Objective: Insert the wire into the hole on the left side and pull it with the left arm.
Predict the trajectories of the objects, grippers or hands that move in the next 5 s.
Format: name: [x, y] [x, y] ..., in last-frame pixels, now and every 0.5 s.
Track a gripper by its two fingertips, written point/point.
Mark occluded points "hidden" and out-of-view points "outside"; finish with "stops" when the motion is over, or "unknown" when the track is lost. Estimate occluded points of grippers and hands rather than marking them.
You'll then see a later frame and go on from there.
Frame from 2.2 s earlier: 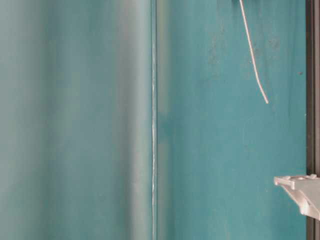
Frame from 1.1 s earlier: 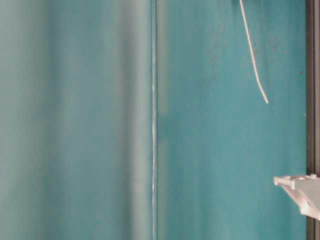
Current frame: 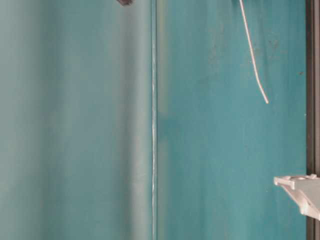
thin white wire: [251, 52] [251, 52] [251, 52] [251, 52] [246, 53] [234, 57] [222, 60] [182, 58] [152, 46] [153, 41] [214, 52]
right gripper: [127, 4]/[144, 0] [164, 21]/[183, 6] [198, 35]/[219, 18] [229, 46]/[252, 33] [235, 52]/[257, 41] [226, 54]/[241, 46] [217, 56]/[225, 51] [179, 53]/[184, 51] [150, 31]/[155, 28] [151, 14]/[158, 11] [213, 22]/[220, 19]

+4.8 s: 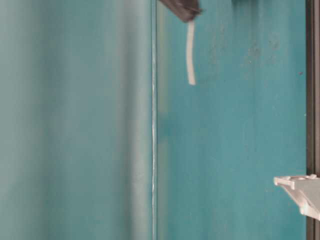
thin white wire: [190, 49] [246, 61] [288, 79] [302, 84] [301, 86] [302, 90] [305, 94] [307, 99] [302, 107] [302, 119] [302, 126]
right gripper: [187, 20]/[194, 17] [244, 30]/[252, 27] [287, 48]/[295, 46] [301, 56]/[310, 53] [301, 57]/[309, 55] [302, 61]/[310, 59] [305, 66]/[313, 64] [307, 71]/[315, 69] [304, 79]/[312, 77] [304, 91]/[312, 89] [303, 98]/[312, 96]
left gripper: outside outside outside outside outside outside outside [262, 239]/[310, 239] [263, 239]/[311, 239] [267, 238]/[318, 239] [267, 238]/[318, 239]

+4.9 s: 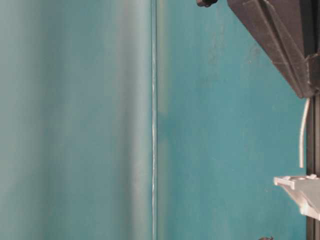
thin white wire: [302, 125] [302, 133] [303, 143] [303, 160] [302, 175] [300, 183] [292, 198] [295, 203] [295, 205] [298, 205] [301, 206]
right gripper: [303, 97]/[312, 95] [304, 105]/[312, 103] [305, 115]/[313, 113] [305, 130]/[313, 128] [307, 145]/[315, 143] [309, 154]/[316, 152] [294, 165]/[302, 164] [295, 172]/[303, 171] [296, 178]/[304, 176] [297, 179]/[306, 177] [299, 180]/[308, 178]
left gripper: [267, 238]/[318, 239] [267, 238]/[318, 239] [267, 238]/[318, 239] [267, 238]/[318, 239] [268, 238]/[318, 239] [267, 236]/[318, 239] [268, 236]/[319, 239] [272, 227]/[319, 238] [273, 211]/[319, 223] [282, 217]/[314, 225] [294, 227]/[307, 230]

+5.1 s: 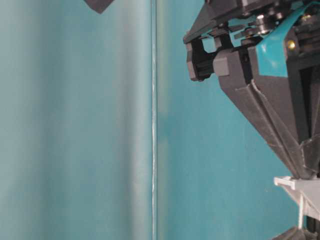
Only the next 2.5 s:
thin white wire: [302, 206] [305, 175] [303, 188] [301, 191] [297, 195] [296, 194]
right gripper: [299, 180]/[308, 178] [285, 163]/[319, 153] [268, 151]/[319, 158] [268, 151]/[319, 157] [266, 149]/[319, 157] [243, 134]/[295, 138]

